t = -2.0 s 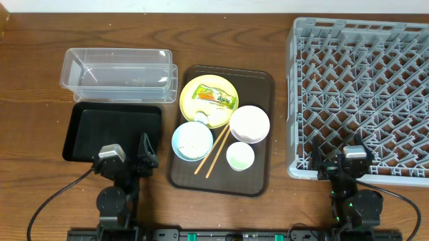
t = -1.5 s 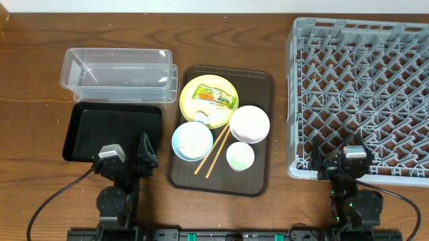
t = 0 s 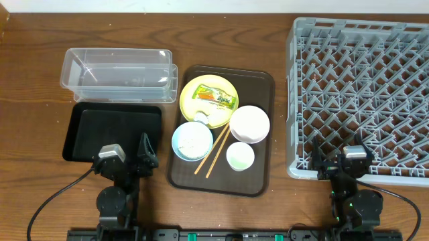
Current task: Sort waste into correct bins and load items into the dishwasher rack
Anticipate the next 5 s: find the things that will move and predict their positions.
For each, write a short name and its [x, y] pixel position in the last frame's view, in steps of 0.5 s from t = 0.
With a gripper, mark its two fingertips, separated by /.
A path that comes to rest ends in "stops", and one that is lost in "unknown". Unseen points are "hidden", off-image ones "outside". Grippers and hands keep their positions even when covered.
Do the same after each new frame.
crumpled white tissue: [207, 116] [207, 116] [207, 116] [207, 116] [207, 116] [207, 116] hidden hidden [199, 87] hidden hidden
robot's left gripper: [116, 141]/[144, 134] [118, 141]/[143, 133] [118, 120]/[147, 112] [132, 118]/[160, 110] [136, 104]/[164, 96] [173, 93]/[200, 99] [193, 106]/[216, 117] [200, 116]/[208, 120] [197, 99]/[201, 101] [137, 59]/[154, 61] [166, 73]/[184, 69]
robot's right gripper: [314, 138]/[353, 135] [317, 136]/[354, 136] [327, 130]/[365, 134] [320, 118]/[358, 122] [309, 110]/[344, 112] stops

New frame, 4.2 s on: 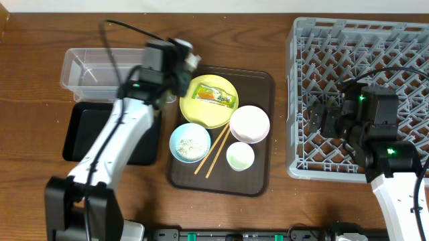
crumpled white tissue: [190, 62] hidden hidden [140, 78] [140, 78] [140, 78] [140, 78] [140, 78] hidden hidden [139, 80]
yellow-green snack wrapper: [214, 96] [214, 96] [214, 96] [214, 96] [217, 95] [219, 96] [215, 88] [202, 75] [171, 73] [146, 71] [144, 71]
robot's left gripper: [175, 69]/[180, 70] [136, 61]/[156, 62] [182, 82]/[199, 75] [202, 99]/[216, 89] [211, 104]/[224, 94] [214, 102]/[219, 99] [215, 101]/[216, 100] [191, 68]/[191, 68] [126, 61]/[137, 54] [154, 84]/[168, 80] [198, 120]/[215, 121]

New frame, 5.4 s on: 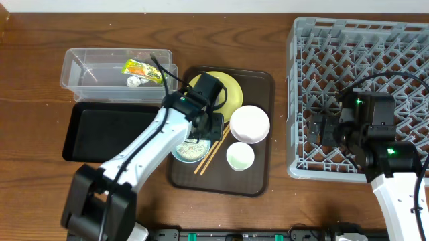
light blue bowl: [190, 143] [190, 143] [190, 143] [189, 141] [184, 138] [156, 123] [145, 120] [141, 120] [139, 117] [132, 113] [125, 110]
white rice: [190, 149] [190, 149] [190, 149] [190, 147] [185, 145] [156, 130] [140, 135] [135, 141] stops
robot's left gripper: [202, 133]/[219, 134] [205, 142]/[214, 141] [207, 140]/[213, 140] [209, 142]/[210, 142] [204, 142]/[205, 142] [169, 116]/[170, 116] [142, 112]/[142, 112] [134, 108]/[133, 107] [127, 105]/[126, 104] [119, 105]/[119, 105] [119, 105]/[119, 105]

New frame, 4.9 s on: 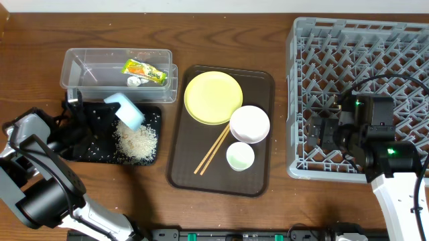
light blue bowl: [125, 110] [126, 110] [126, 110] [133, 115] [176, 125] [186, 129] [190, 134] [191, 137] stops
white cup: [240, 157] [240, 157] [240, 157] [240, 157] [240, 157] [240, 157] [240, 157] [240, 157] [240, 157] [240, 145] [239, 117]
robot's left gripper: [119, 105]/[119, 105] [119, 105]/[119, 105] [123, 109]/[123, 108] [131, 112]/[131, 112] [176, 127]/[177, 127] [195, 130]/[195, 130] [206, 139]/[207, 139] [199, 140]/[212, 144] [216, 134]/[232, 140] [230, 156]/[236, 158] [222, 140]/[223, 140]

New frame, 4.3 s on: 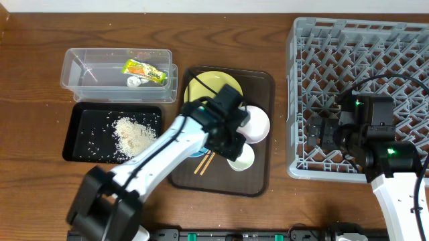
white cup: [240, 157] [239, 128] [238, 100] [249, 95] [263, 104] [264, 105] [264, 104] [267, 95] [288, 87] [345, 111] [369, 125]
robot's left gripper: [227, 149]/[240, 155] [226, 153]/[227, 153] [216, 104]/[216, 104] [240, 101]/[241, 100] [251, 110]/[251, 109] [252, 110]/[252, 110] [251, 111]/[254, 107] [220, 100]/[226, 94] [164, 98]/[174, 92] [140, 96]/[152, 90] [140, 100]/[152, 94]
robot's right gripper: [306, 125]/[341, 128] [306, 125]/[341, 128] [301, 118]/[334, 118] [266, 129]/[279, 116] [265, 116]/[265, 94] [266, 112]/[265, 99] [266, 112]/[265, 99] [266, 100]/[272, 93] [282, 82]/[296, 81] [340, 103]/[362, 109] [381, 123]/[404, 134]

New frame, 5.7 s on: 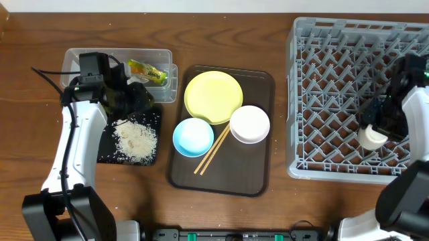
pale pink bowl: [249, 125] [249, 125] [249, 125] [249, 123] [249, 119] [280, 89] [319, 52] [359, 15] hidden hidden hidden
robot's left gripper: [140, 105]/[153, 99] [140, 106]/[153, 99] [134, 117]/[148, 110] [117, 131]/[132, 122] stops
robot's right gripper: [366, 128]/[387, 137] [361, 121]/[388, 132] [294, 79]/[317, 78] [258, 107]/[275, 103] [266, 115]/[266, 115] [283, 87]/[283, 87] [351, 15]/[351, 15] [371, 23]/[371, 23] [345, 31]/[345, 31] [332, 55]/[334, 54] [311, 56]/[336, 52]

